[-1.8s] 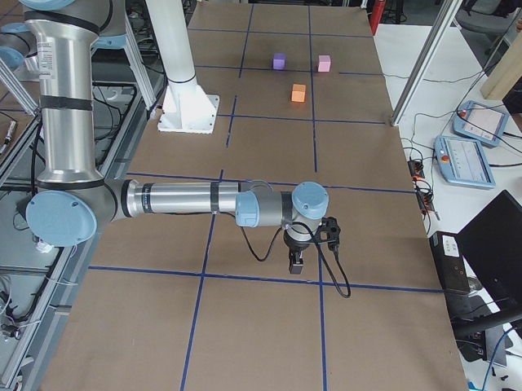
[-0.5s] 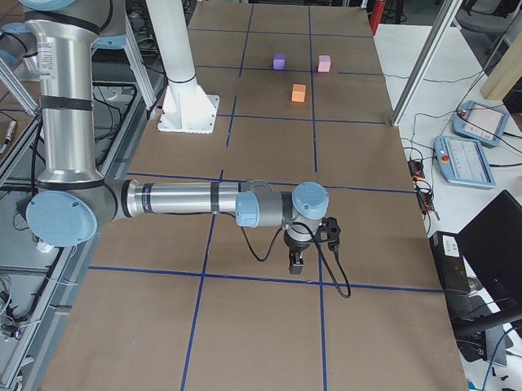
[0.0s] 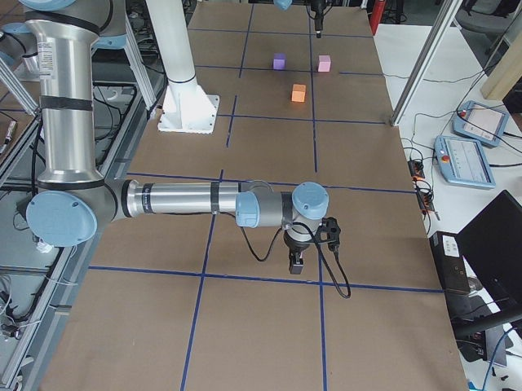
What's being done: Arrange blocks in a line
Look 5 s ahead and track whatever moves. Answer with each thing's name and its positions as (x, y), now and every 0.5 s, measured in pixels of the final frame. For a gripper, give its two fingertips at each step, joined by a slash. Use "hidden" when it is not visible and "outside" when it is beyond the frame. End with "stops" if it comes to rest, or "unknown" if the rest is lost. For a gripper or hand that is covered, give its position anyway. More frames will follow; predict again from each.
orange block: (299, 93) (299, 93) (299, 93) (299, 93) (299, 93) (299, 93) (301, 83) (304, 72) (304, 66) (303, 62) (302, 59)
right gripper: (318, 38)/(319, 33) (311, 57)/(312, 51) (305, 77)/(306, 70) (300, 91)/(301, 84) (297, 94)/(299, 86) (297, 97)/(298, 90) (299, 88)/(300, 81) (302, 76)/(303, 69) (303, 69)/(304, 63) (302, 65)/(303, 59) (302, 61)/(303, 55)

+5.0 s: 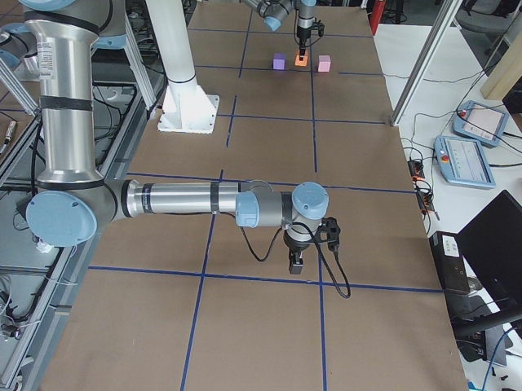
right gripper: (302, 61)/(303, 55) (302, 61)/(303, 55) (302, 62)/(303, 56) (303, 60)/(304, 54) (308, 53)/(309, 47) (312, 41)/(313, 35) (313, 20)/(313, 15) (313, 10)/(313, 5) outside outside outside

